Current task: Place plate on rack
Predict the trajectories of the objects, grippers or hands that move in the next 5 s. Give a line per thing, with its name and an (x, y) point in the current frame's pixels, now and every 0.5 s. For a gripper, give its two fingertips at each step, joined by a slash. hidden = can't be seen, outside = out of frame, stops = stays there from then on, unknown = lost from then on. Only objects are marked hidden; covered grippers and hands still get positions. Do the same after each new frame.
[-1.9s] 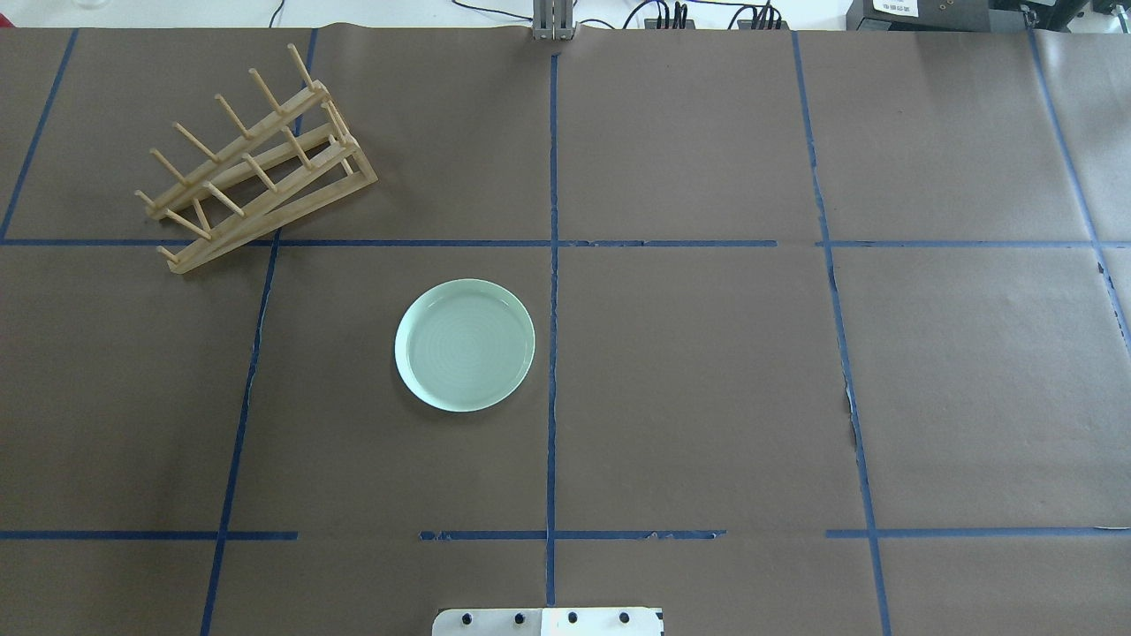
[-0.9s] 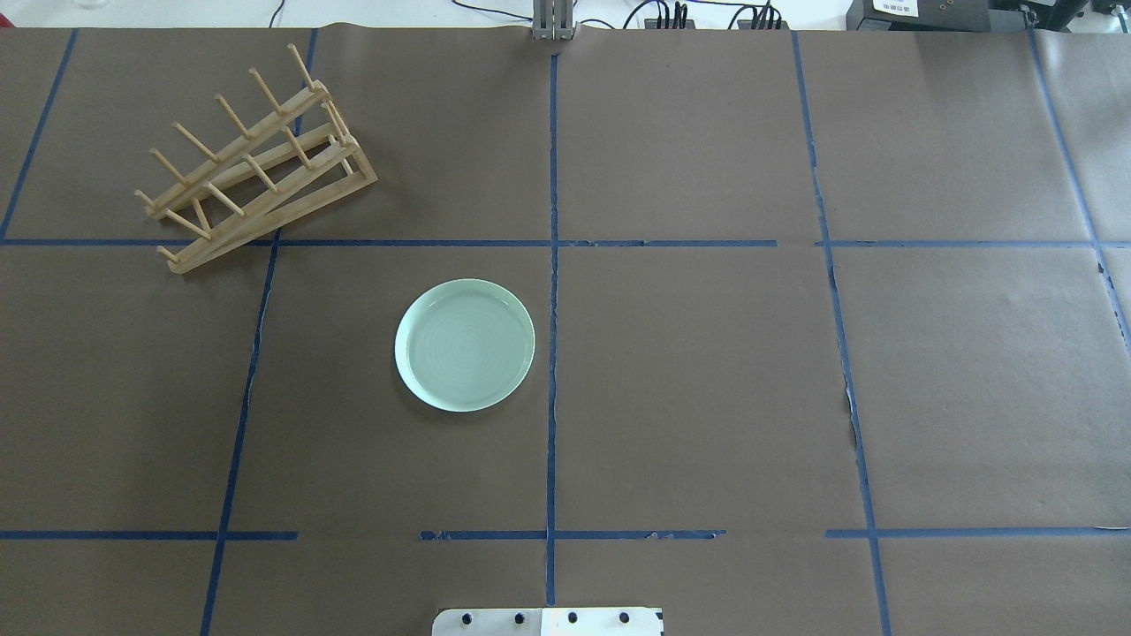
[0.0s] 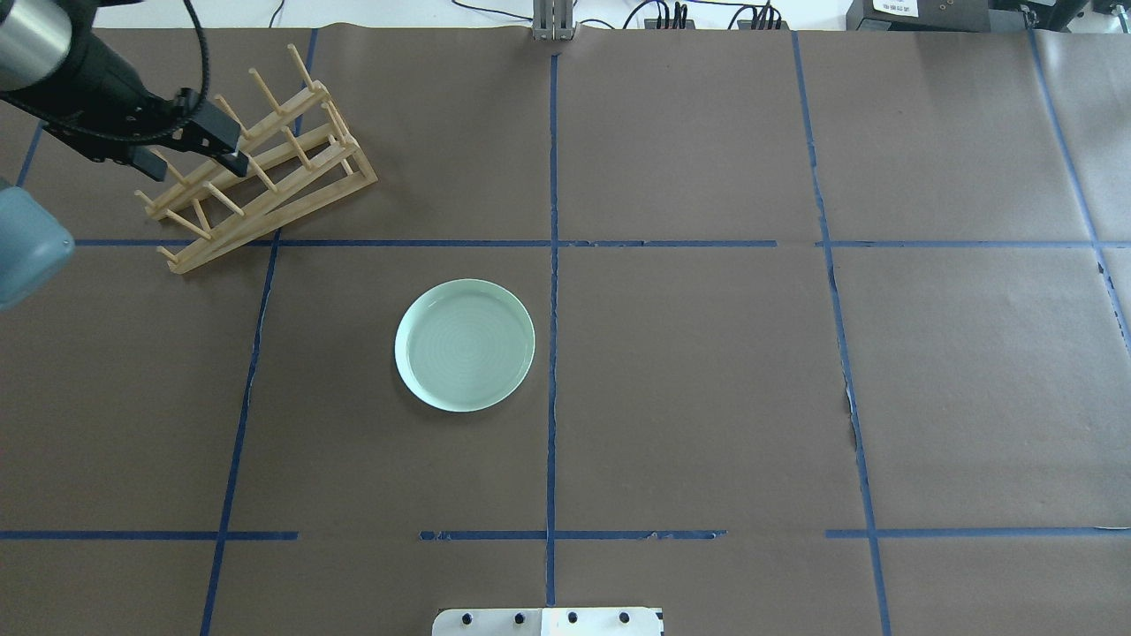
robot's left gripper: (159, 170)/(235, 167) (267, 210)/(343, 200) (367, 268)/(443, 257) (446, 298)/(517, 288) (473, 326)/(540, 318) (484, 339)/(548, 332) (493, 338)/(543, 333) (506, 340)/(536, 337) (513, 342)/(535, 339) (517, 344)/(534, 342) (523, 348)/(531, 347)

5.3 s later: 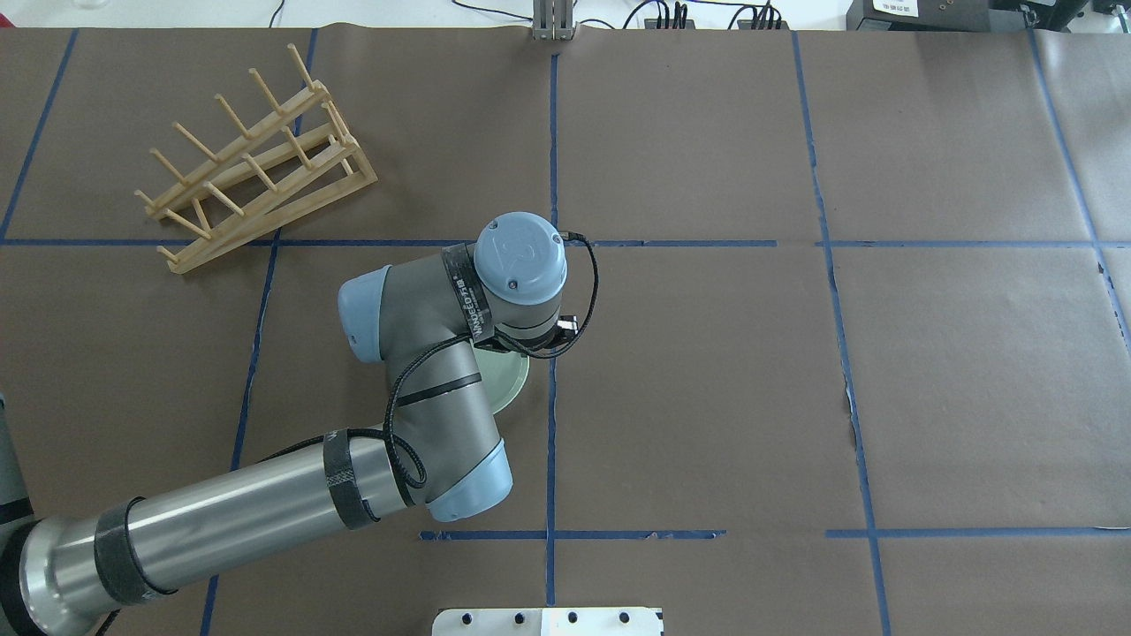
pale green plate: (459, 352) (386, 273) (313, 195) (262, 163) (273, 151) (276, 134) (227, 89) (209, 47) (234, 27) (252, 16) (257, 19)
robot's left gripper: (525, 348)/(528, 348) (496, 324)/(499, 324) (403, 187)/(406, 187) (328, 107)/(331, 106) (308, 77)/(310, 75) (261, 73)/(262, 70) (173, 26)/(172, 24) outside outside outside outside

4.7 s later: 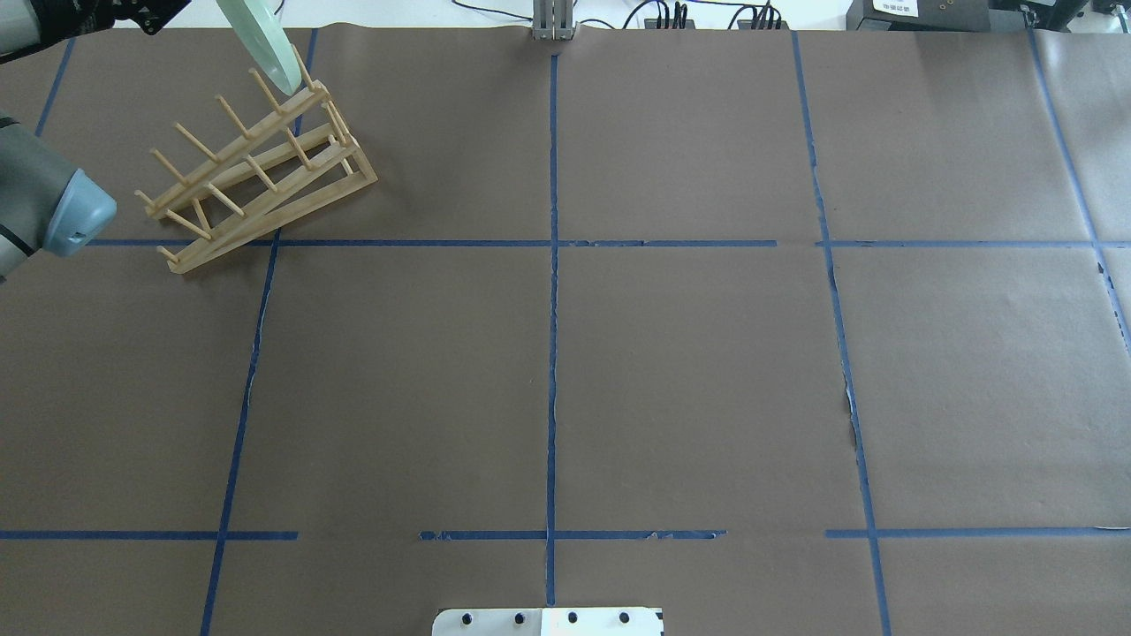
pale green plate: (253, 19) (261, 20) (266, 25) (272, 45) (279, 66) (281, 69) (294, 83) stops
robot's left gripper: outside outside outside (270, 8)/(271, 6) (267, 20)/(267, 18) (268, 25)/(268, 24) (258, 43)/(269, 9) (224, 59)/(251, 23) (152, 55)/(201, 41) (37, 65)/(103, 68) outside/(6, 100)

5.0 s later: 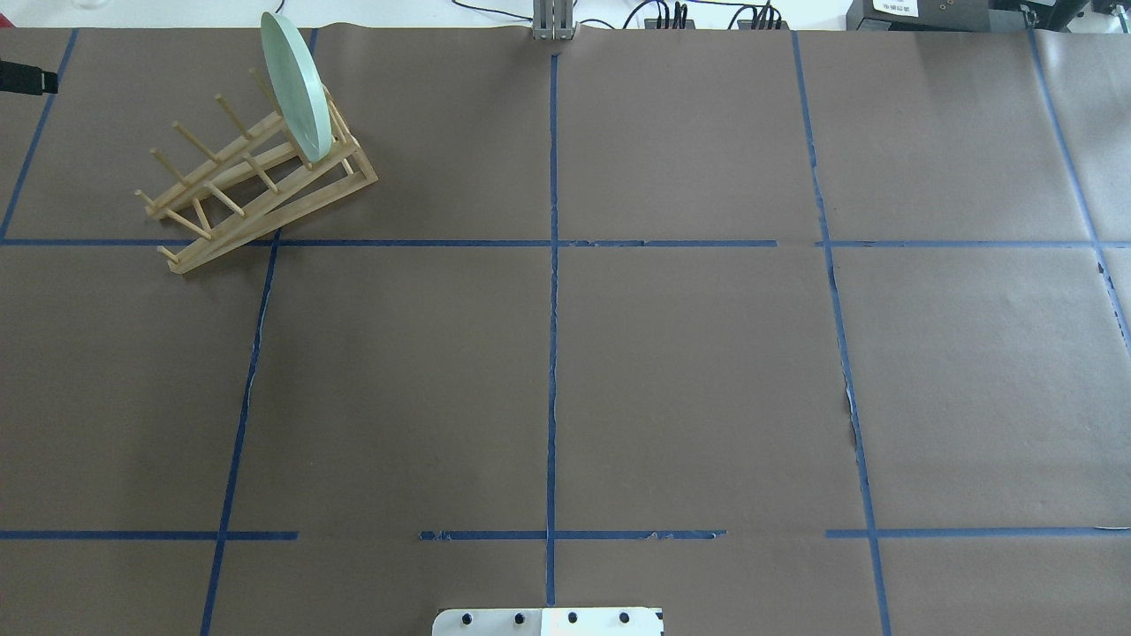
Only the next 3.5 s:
robot's left gripper: outside/(3, 101) outside outside outside outside stops

